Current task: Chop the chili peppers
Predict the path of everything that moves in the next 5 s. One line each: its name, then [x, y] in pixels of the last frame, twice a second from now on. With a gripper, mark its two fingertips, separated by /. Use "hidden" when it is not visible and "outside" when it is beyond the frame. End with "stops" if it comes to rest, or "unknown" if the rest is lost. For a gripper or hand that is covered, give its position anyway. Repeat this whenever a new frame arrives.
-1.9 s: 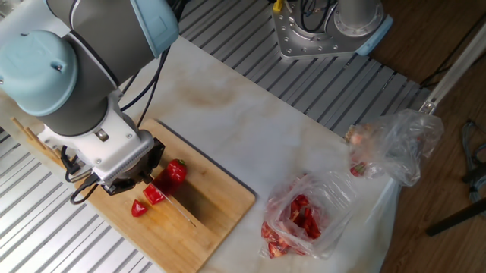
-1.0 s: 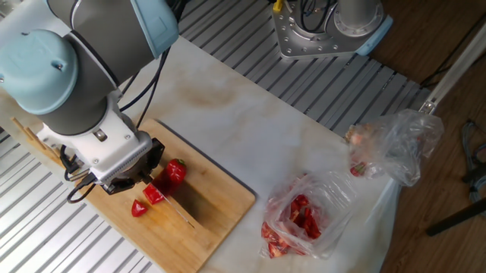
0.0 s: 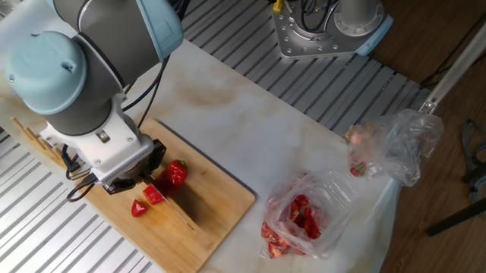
gripper: [142, 180]/[142, 181] [143, 179]/[142, 180] [145, 181]/[144, 181] [149, 185]/[149, 186] [151, 188]/[150, 188] [146, 185]/[146, 186] [143, 182]/[143, 183] [144, 183]/[144, 183] [147, 185]/[147, 186] stops

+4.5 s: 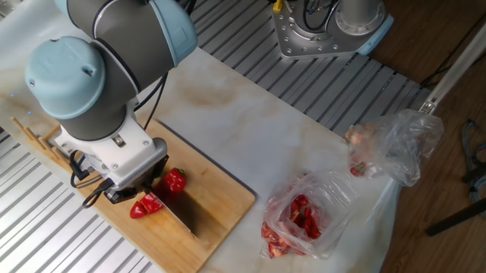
gripper: [150, 188]/[149, 188] [149, 189]/[148, 189] [150, 189]/[149, 190] [152, 191]/[151, 192] [154, 193]/[154, 194] [157, 195]/[156, 195] [159, 197]/[159, 198] [159, 198]/[159, 198] [152, 192]/[152, 193] stops

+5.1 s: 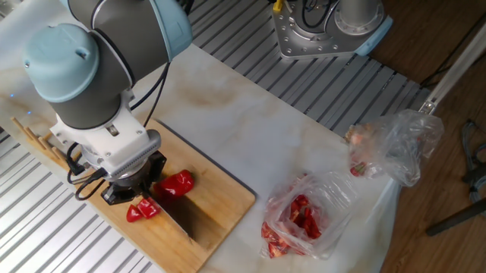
kitchen knife: [162, 209] [156, 209] [154, 208] [155, 206] [156, 203] [161, 197] [169, 190] [175, 190] [175, 192] stops
gripper: [147, 193]/[146, 193] [140, 193]/[140, 193] [135, 191]/[135, 191] [134, 187]/[134, 188] [139, 183]/[139, 184] [144, 177]/[143, 177] [152, 170]/[151, 170] [158, 169]/[157, 169] [160, 170]/[159, 171] stops

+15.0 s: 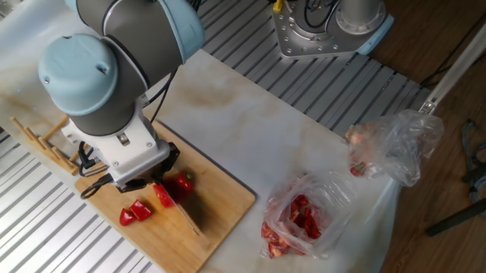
red chili pepper with stem: [173, 189] [171, 189] [167, 188] [165, 190] [168, 193] [169, 193] [169, 193] [164, 190] [162, 188] [164, 191] [167, 194]
gripper: [150, 180]/[149, 180] [150, 182]/[149, 182] [149, 180]/[149, 181] [154, 183]/[153, 184] [161, 186]/[160, 186] [160, 185]/[160, 185] [153, 182]/[152, 182] [150, 180]/[150, 180] [151, 181]/[150, 181] [150, 181]/[150, 181] [155, 184]/[155, 185]

